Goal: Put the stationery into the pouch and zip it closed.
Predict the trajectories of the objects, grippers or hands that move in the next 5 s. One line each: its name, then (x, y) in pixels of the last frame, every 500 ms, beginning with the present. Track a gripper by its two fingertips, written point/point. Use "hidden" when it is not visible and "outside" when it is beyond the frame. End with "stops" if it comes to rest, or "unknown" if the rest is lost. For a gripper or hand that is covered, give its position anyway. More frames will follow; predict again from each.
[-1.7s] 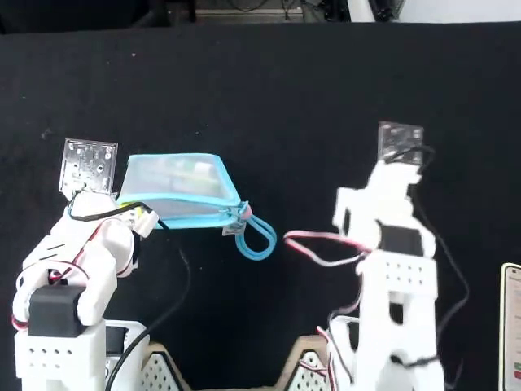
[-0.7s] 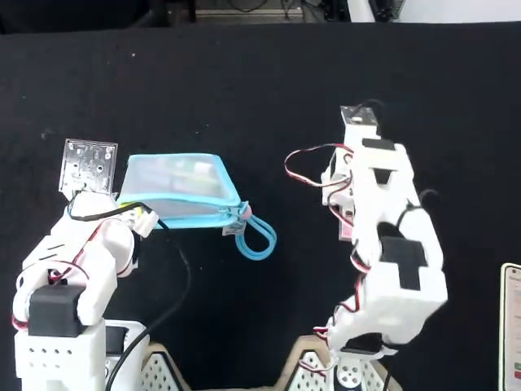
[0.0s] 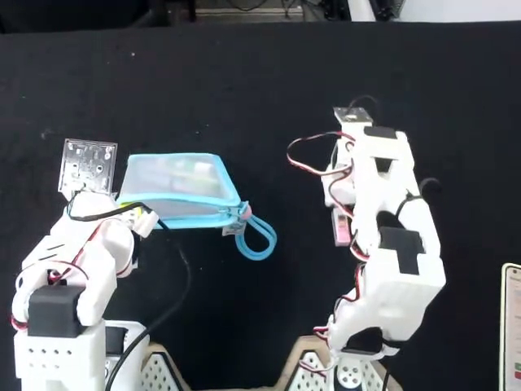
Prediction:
pink eraser: (342, 226) (313, 200) (280, 181) (232, 190) (197, 208) (191, 211) (197, 204) (202, 207) (205, 220) (220, 256) (247, 320)
right gripper: (334, 217)/(349, 215) (304, 197)/(322, 191) (271, 182)/(289, 172) (219, 190)/(235, 174) (182, 208)/(196, 190) (175, 212)/(189, 194) (182, 204)/(196, 188) (184, 204)/(199, 187) (177, 212)/(195, 191) (173, 217)/(189, 198) (217, 208)/(238, 196)

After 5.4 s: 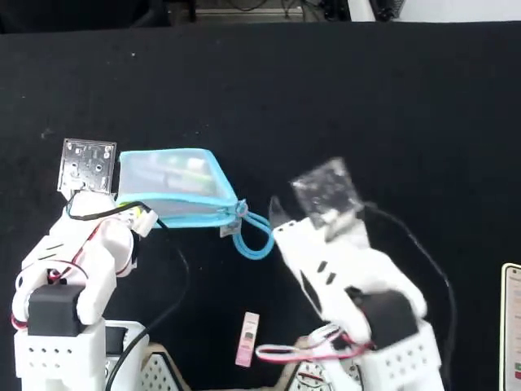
blue mesh zipper pouch: (173, 189) (158, 188) (143, 187) (137, 187) stops
pink eraser: (247, 339) hidden hidden hidden hidden hidden hidden hidden hidden (298, 243) (297, 239)
left gripper: (126, 195)/(132, 197) (110, 193)/(116, 195) (94, 191)/(100, 193) (88, 191)/(94, 192) stops
right gripper: (274, 196)/(310, 182) (260, 236)/(285, 225) (247, 276)/(260, 268) (248, 311)/(258, 295) (248, 332)/(264, 315) (247, 336)/(263, 323) (249, 332)/(261, 320) (263, 311)/(273, 298) (286, 279)/(293, 264) (303, 252)/(309, 235) (297, 247)/(306, 225)

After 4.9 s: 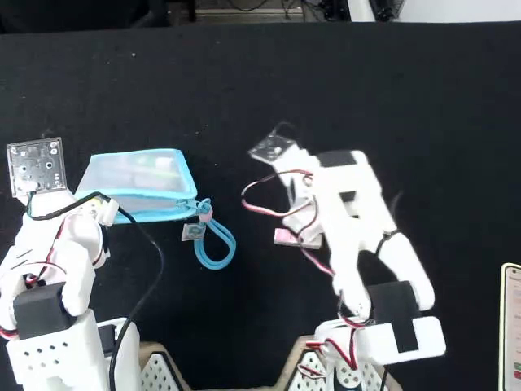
blue mesh zipper pouch: (137, 187) (137, 187) (137, 187) (137, 187) (141, 185) (148, 183) (179, 185) stops
pink eraser: (297, 239) hidden hidden hidden hidden (223, 204) (202, 217) (188, 213) (190, 203) (183, 197) (180, 195)
left gripper: (88, 191)/(94, 192) (88, 191)/(94, 192) (88, 191)/(94, 192) (88, 191)/(94, 192) (93, 191)/(99, 192) (101, 191)/(107, 192) (133, 195)/(139, 196) stops
right gripper: (300, 247)/(307, 226) (285, 246)/(304, 222) (284, 245)/(301, 224) (282, 243)/(295, 226) (256, 229)/(268, 213) (212, 208)/(226, 190) (179, 212)/(194, 194) (170, 211)/(184, 193) (175, 203)/(189, 185) (169, 197)/(183, 181) (163, 194)/(177, 179)

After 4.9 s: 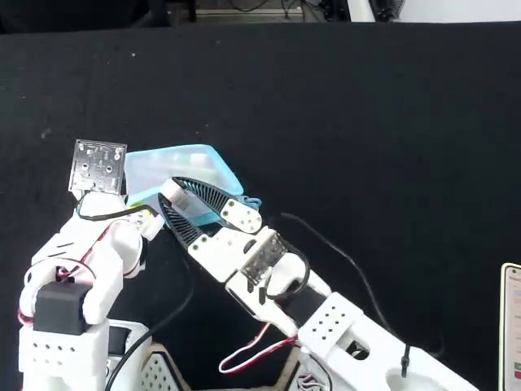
blue mesh zipper pouch: (181, 185) (184, 188) (186, 189) (185, 187) (184, 185) (183, 184) (183, 184) (183, 184) (181, 185) (176, 186) (163, 190)
pink eraser: (176, 195) (198, 198) (218, 201) (212, 205) (206, 209) (200, 212) (194, 211) (190, 212) (187, 201) (183, 185) (172, 187)
left gripper: (135, 196)/(141, 198) (138, 197)/(143, 199) (139, 198)/(145, 200) (138, 197)/(143, 199) (136, 197)/(142, 198) (135, 196)/(141, 198) (135, 196)/(141, 198) (135, 196)/(141, 198) (133, 196)/(139, 198) (126, 195)/(132, 197) (107, 194)/(113, 195)
right gripper: (159, 193)/(173, 178) (182, 196)/(197, 182) (201, 200)/(216, 185) (196, 204)/(210, 189) (191, 209)/(205, 194) (185, 212)/(199, 197) (180, 211)/(192, 195) (176, 213)/(189, 192) (185, 212)/(202, 186) (202, 213)/(227, 183) (223, 233)/(263, 192)

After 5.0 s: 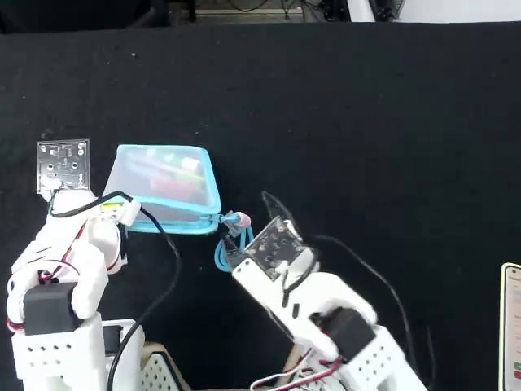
left gripper: (107, 194)/(113, 195) (107, 194)/(113, 195) (107, 194)/(113, 195) (107, 194)/(113, 195) (107, 194)/(113, 195) (107, 194)/(113, 195) (107, 194)/(113, 195) (107, 194)/(113, 195) (105, 192)/(111, 194) (97, 185)/(103, 187) (110, 175)/(117, 177)
right gripper: (223, 233)/(263, 192) (211, 233)/(243, 196) (212, 232)/(226, 211) (220, 224)/(228, 213) (222, 215)/(230, 205) (222, 217)/(230, 207) (225, 213)/(235, 203) (229, 206)/(243, 195) (231, 200)/(245, 187) (230, 193)/(242, 179) (224, 183)/(235, 164)

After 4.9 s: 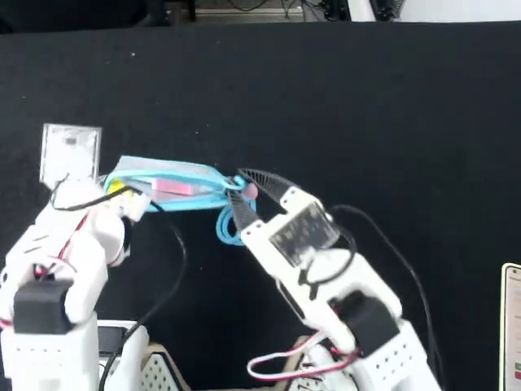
blue mesh zipper pouch: (165, 184) (161, 174) (157, 173) (152, 177) (148, 172) (145, 163) (142, 159) (178, 178) (182, 229) (186, 279) (187, 289)
pink eraser: (173, 187) (160, 178) (148, 178) (133, 183) (127, 180) hidden hidden (153, 161) (156, 236) (160, 312) (160, 327)
left gripper: (108, 178)/(115, 180) (118, 162)/(126, 163) (112, 147)/(138, 146) (80, 173)/(123, 178) (110, 213)/(151, 227) (86, 182)/(124, 188) (73, 157)/(116, 156) (105, 154)/(142, 154) (94, 166)/(132, 165) (83, 178)/(122, 175) (104, 200)/(139, 199)
right gripper: (226, 188)/(238, 169) (213, 161)/(224, 143) (205, 144)/(217, 128) (204, 143)/(216, 126) (203, 138)/(214, 122) (206, 155)/(217, 140) (194, 186)/(204, 172) (197, 214)/(204, 204) (214, 242)/(225, 226) (230, 269)/(246, 249) (244, 282)/(262, 259)

